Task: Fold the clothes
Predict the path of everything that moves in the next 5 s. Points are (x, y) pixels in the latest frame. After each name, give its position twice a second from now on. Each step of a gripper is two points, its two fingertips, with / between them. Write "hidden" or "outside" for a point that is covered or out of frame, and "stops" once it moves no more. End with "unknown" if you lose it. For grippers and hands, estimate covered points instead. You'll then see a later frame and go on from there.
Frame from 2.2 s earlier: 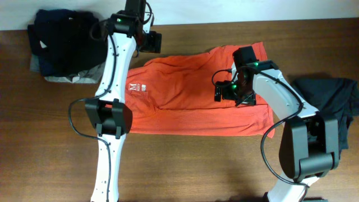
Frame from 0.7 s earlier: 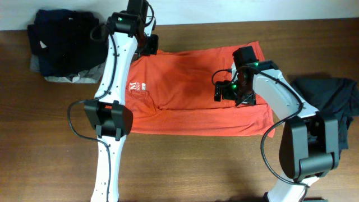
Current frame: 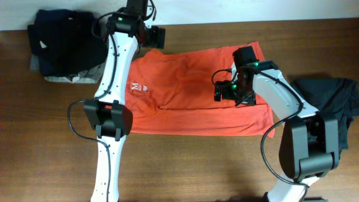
robot's left gripper: (138, 39)/(161, 40) (128, 56)/(148, 54) (149, 60)/(165, 57) (152, 58)/(163, 56) (156, 51)/(157, 51) (151, 53)/(152, 53) (156, 70)/(160, 70) (142, 58)/(159, 60) (134, 52)/(151, 52) (147, 62)/(163, 60) (160, 61)/(163, 60)

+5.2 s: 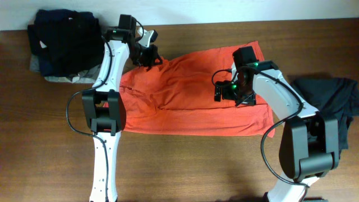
robot's left gripper: (161, 62)/(162, 62) (153, 59)/(154, 59) (161, 62)/(162, 62) (173, 66)/(173, 66) (174, 80)/(178, 80) (158, 81)/(176, 84) (160, 75)/(178, 78) (164, 78)/(181, 81) (166, 83)/(174, 85) (161, 82)/(161, 82) (153, 81)/(155, 81)
robot's right gripper: (215, 99)/(239, 102) (215, 98)/(238, 101) (215, 98)/(238, 101) (229, 98)/(252, 104) (246, 93)/(267, 105) (247, 84)/(268, 96) stops

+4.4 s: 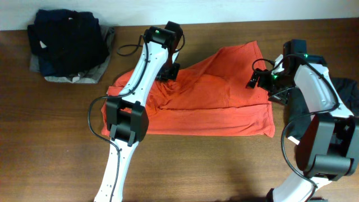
robot's left gripper: (164, 81)/(164, 81) (154, 81)/(155, 82) (151, 80)/(154, 81) (152, 80)/(155, 81) stops
robot's right gripper: (247, 87)/(268, 99) (247, 87)/(268, 99) (248, 67)/(268, 78) (237, 29)/(257, 37) (237, 31)/(254, 40) (238, 35)/(255, 42) (239, 40)/(255, 47) (241, 43)/(254, 47) (237, 46)/(249, 48) (243, 47)/(247, 47) (240, 43)/(254, 45)

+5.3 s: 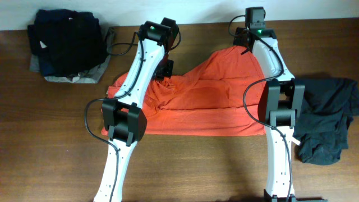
red-orange T-shirt: (196, 100) (196, 100) (196, 100) (196, 100) (196, 100) (196, 100) (196, 99) (195, 99) (195, 100) (193, 103) (189, 107)
robot's left gripper: (154, 79)/(157, 80) (154, 79)/(157, 80) (154, 79)/(157, 80) (154, 79)/(157, 80) (154, 79)/(157, 80) (152, 78)/(154, 79) (129, 77)/(132, 77) (130, 77)/(132, 77) (132, 81)/(132, 81) (128, 87)/(128, 87) (109, 100)/(109, 100)
robot's right gripper: (239, 37)/(255, 40) (237, 37)/(253, 40) (238, 40)/(249, 43) (241, 42)/(249, 44) (245, 44)/(246, 44) (250, 45)/(251, 46) (259, 46)/(259, 46) (269, 53)/(269, 53) (266, 44)/(266, 44) (267, 62)/(267, 62) (268, 77)/(269, 77)

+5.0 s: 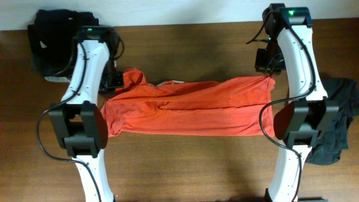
robot's left gripper: (109, 100)/(109, 100) (106, 102)/(106, 102) (104, 111)/(109, 110) (97, 111)/(113, 110) (97, 100)/(119, 98) (109, 91)/(134, 87) (126, 77)/(148, 76) (125, 73)/(146, 72) (118, 75)/(140, 76) (125, 79)/(131, 80) (117, 79)/(117, 79)
robot's right gripper: (268, 77)/(269, 77) (282, 78)/(282, 78) (281, 79)/(281, 79) (270, 85)/(289, 88) (265, 78)/(292, 83) (265, 78)/(293, 81) (260, 75)/(287, 79) stops

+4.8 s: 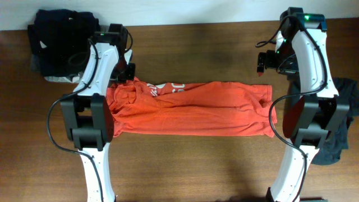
robot's left gripper: (123, 83)/(123, 83) (109, 84)/(110, 84) (84, 90)/(100, 90) (101, 84)/(128, 82) (112, 88)/(137, 76) (117, 101)/(137, 83) (119, 100)/(133, 85) (125, 100)/(132, 92) (127, 102)/(127, 102) (116, 114)/(116, 114) (95, 123)/(117, 111)
robot's right gripper: (260, 75)/(287, 79) (260, 75)/(287, 79) (260, 75)/(287, 79) (260, 75)/(287, 79) (260, 75)/(287, 79) (258, 78)/(284, 82) (257, 83)/(283, 86) stops

